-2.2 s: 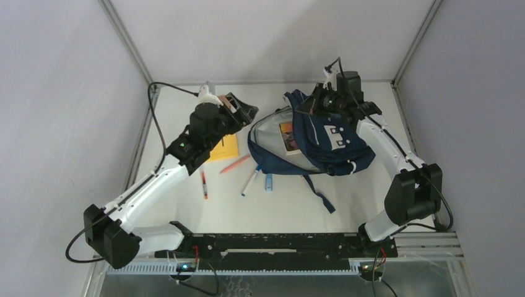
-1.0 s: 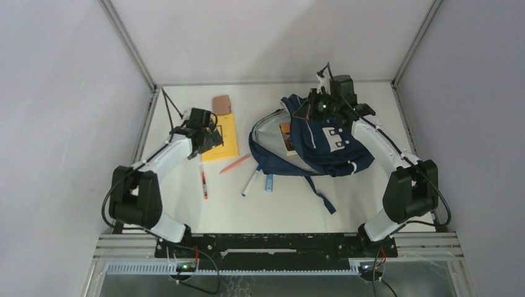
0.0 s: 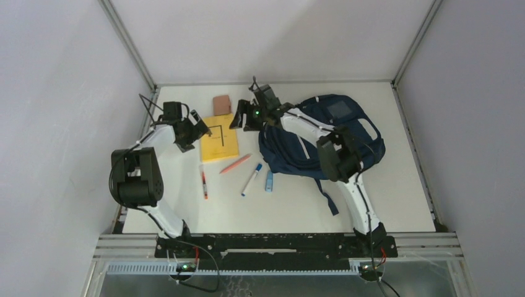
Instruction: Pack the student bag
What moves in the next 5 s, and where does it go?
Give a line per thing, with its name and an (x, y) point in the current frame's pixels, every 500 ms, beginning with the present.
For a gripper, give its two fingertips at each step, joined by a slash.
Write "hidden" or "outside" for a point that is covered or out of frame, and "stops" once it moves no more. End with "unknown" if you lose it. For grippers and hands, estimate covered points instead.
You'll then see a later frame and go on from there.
yellow book: (219, 138) (219, 138) (220, 138) (220, 138) (220, 136) (221, 130) (220, 127) (217, 133) (208, 138) (199, 141) (199, 141)
robot's left gripper: (194, 146)/(210, 134) (199, 146)/(213, 134) (202, 146)/(215, 134) (201, 146)/(215, 134) (203, 144)/(216, 133) (207, 125)/(213, 117) (211, 121)/(216, 115) (223, 133)/(229, 129) (217, 140)/(230, 133) (187, 142)/(204, 132) (178, 143)/(193, 132)
robot's right gripper: (231, 127)/(243, 129) (223, 131)/(235, 134) (223, 134)/(235, 137) (232, 133)/(245, 136) (225, 135)/(237, 138) (227, 132)/(236, 137) (226, 132)/(235, 137) (223, 137)/(233, 142) (223, 138)/(232, 143) (221, 140)/(230, 144) (212, 129)/(223, 135)

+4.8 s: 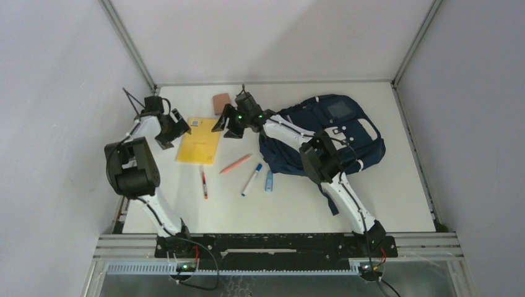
yellow book: (199, 141) (199, 141) (211, 138) (214, 130) (216, 127) (220, 125) (221, 128) (220, 126) (218, 128) (223, 114) (229, 112)
robot's left gripper: (174, 145)/(190, 134) (183, 144)/(198, 135) (195, 143)/(205, 133) (200, 130)/(208, 122) (203, 128)/(208, 123) (210, 124)/(213, 121) (222, 129)/(226, 125) (221, 134)/(221, 133) (218, 142)/(219, 141) (221, 131)/(222, 131) (225, 132)/(225, 132)
robot's right gripper: (213, 131)/(224, 136) (215, 139)/(225, 144) (219, 136)/(229, 142) (221, 133)/(230, 139) (223, 130)/(232, 137) (225, 126)/(234, 133) (224, 126)/(233, 133) (225, 126)/(235, 131) (224, 135)/(238, 140) (247, 121)/(255, 126) (245, 126)/(245, 126)

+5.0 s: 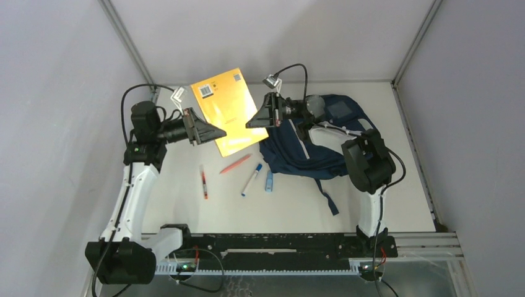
yellow book: (230, 112) (247, 97) (262, 106) (259, 104) (250, 111) (244, 115) (240, 116) (203, 111) (207, 125) (215, 128) (220, 133)
robot's left gripper: (225, 132)/(226, 132) (203, 119)/(214, 117) (197, 114)/(204, 104) (205, 120)/(210, 105) (212, 112)/(220, 101) (221, 119)/(231, 110) (224, 117)/(225, 116) (187, 112)/(188, 111) (197, 130)/(198, 129) (203, 130)/(204, 130) (207, 132)/(208, 131)
robot's right gripper: (245, 126)/(245, 126) (258, 117)/(259, 117) (273, 126)/(275, 125) (272, 121)/(273, 120) (264, 127)/(265, 127) (260, 130)/(262, 129) (252, 132)/(266, 123) (258, 125)/(278, 108) (274, 151)/(288, 143) (279, 153)/(287, 148) (282, 151)/(282, 151)

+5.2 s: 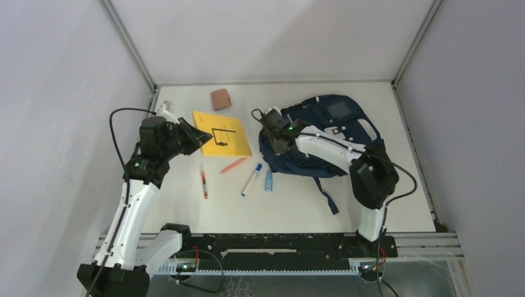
navy blue backpack: (322, 137) (310, 139) (309, 141) (309, 142) (308, 142) (308, 142) (311, 140) (313, 138) (318, 135) (325, 132) (319, 135)
yellow book: (222, 135) (244, 131) (273, 127) (277, 132) (281, 138) (285, 140) (287, 136) (289, 133) (290, 131) hidden hidden
robot's left gripper: (209, 136)/(210, 135) (229, 132)/(230, 131) (259, 127)/(260, 126) (284, 130)/(289, 121) (271, 142)/(284, 132) (263, 139)/(274, 133) (243, 150)/(256, 141) (257, 147)/(257, 147) (286, 106)/(286, 106) (287, 103)/(287, 103) (260, 115)/(270, 110)
robot's right gripper: (282, 147)/(282, 147) (287, 128)/(287, 128) (286, 126)/(286, 126) (282, 125)/(282, 125) (285, 126)/(285, 126) (285, 127)/(285, 127) (285, 129)/(285, 129) (286, 130)/(286, 130) (319, 107)/(319, 107) (308, 115)/(309, 116) (297, 128)/(310, 127)

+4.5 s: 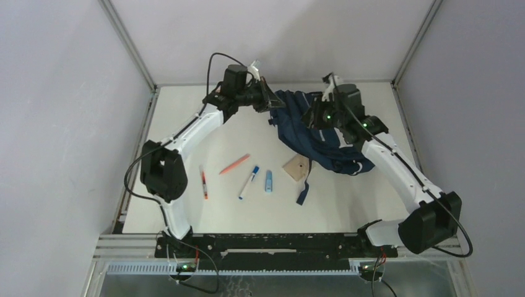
navy blue backpack: (324, 133) (319, 135) (314, 136) (314, 136) (314, 136) (313, 136) (313, 137) (316, 136) (318, 135) stops
robot's left gripper: (284, 105)/(284, 105) (258, 115)/(269, 110) (238, 121)/(247, 116) (230, 135)/(238, 130) (230, 139)/(238, 135) (230, 134)/(236, 130) (262, 150)/(274, 149) (280, 169)/(293, 171) (283, 169)/(292, 170) (286, 169)/(286, 169) (279, 157)/(279, 157)
robot's right gripper: (302, 119)/(308, 119) (295, 129)/(308, 128) (277, 135)/(287, 131) (263, 128)/(268, 126) (270, 134)/(274, 133) (278, 121)/(278, 121) (300, 103)/(300, 103) (308, 106)/(308, 106) (324, 101)/(324, 101) (323, 101)/(323, 101) (320, 104)/(320, 104)

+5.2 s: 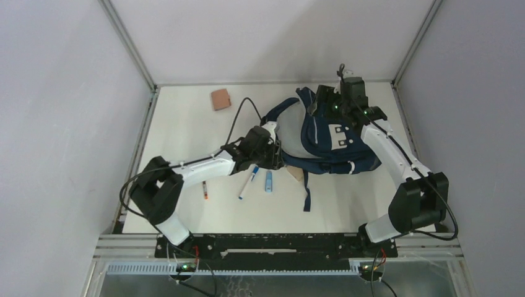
robot's left gripper: (275, 162)/(283, 164) (282, 167)/(290, 168) (279, 166)/(288, 166) (286, 167)/(294, 168) (289, 169)/(295, 170) (292, 170)/(295, 170) (293, 172)/(296, 172) (289, 169)/(293, 170) stops
robot's right gripper: (310, 109)/(330, 113) (309, 158)/(317, 158) (297, 179)/(306, 180) (309, 174)/(317, 177) (301, 170)/(309, 173) (305, 173)/(311, 178) (303, 174)/(303, 174) (303, 174)/(303, 174) (301, 169)/(305, 174) stops

